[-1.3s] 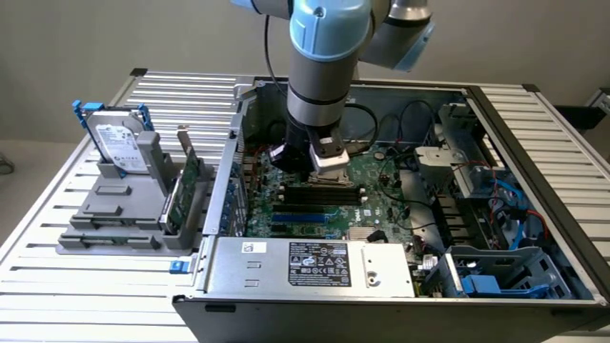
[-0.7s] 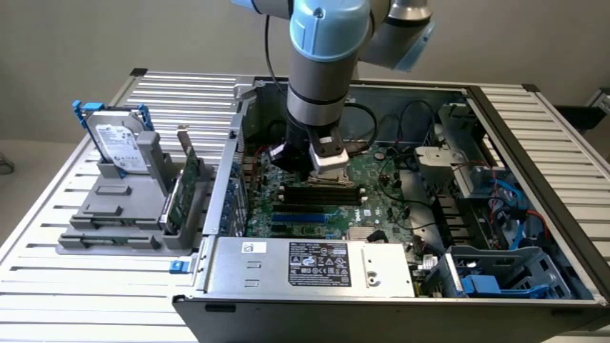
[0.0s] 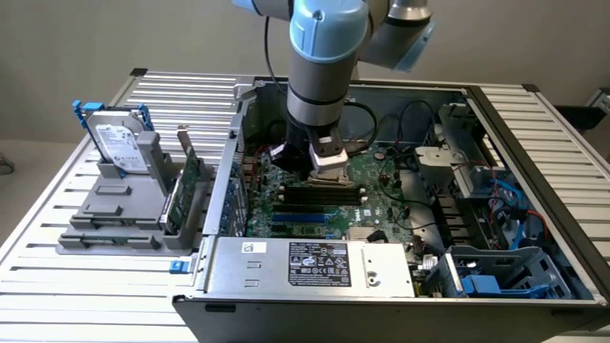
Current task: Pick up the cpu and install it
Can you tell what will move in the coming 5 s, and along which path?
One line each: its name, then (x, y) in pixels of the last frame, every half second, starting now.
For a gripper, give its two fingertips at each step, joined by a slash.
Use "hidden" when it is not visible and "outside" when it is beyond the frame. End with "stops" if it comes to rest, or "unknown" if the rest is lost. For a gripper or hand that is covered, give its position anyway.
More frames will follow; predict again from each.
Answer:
gripper: (303, 176)/(303, 176) (303, 178)/(303, 178) (302, 180)/(303, 180) (302, 180)/(303, 180) (302, 180)/(303, 180) (302, 181)/(303, 181) (303, 181)/(303, 181) (303, 179)/(303, 179) (303, 173)/(303, 173) (303, 165)/(303, 165) (302, 156)/(303, 156)

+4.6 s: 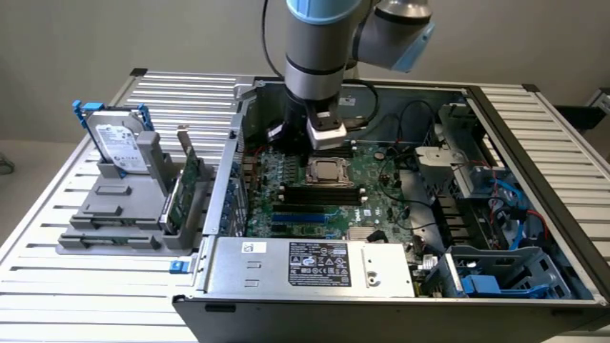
gripper: (303, 163)/(303, 163) (302, 155)/(303, 155) (301, 150)/(302, 150) (300, 144)/(301, 144) (299, 139)/(300, 139) (298, 136)/(299, 136) (297, 137)/(298, 136) (295, 138)/(298, 136) (293, 142)/(296, 139) (292, 145)/(294, 142) (292, 148)/(293, 145)

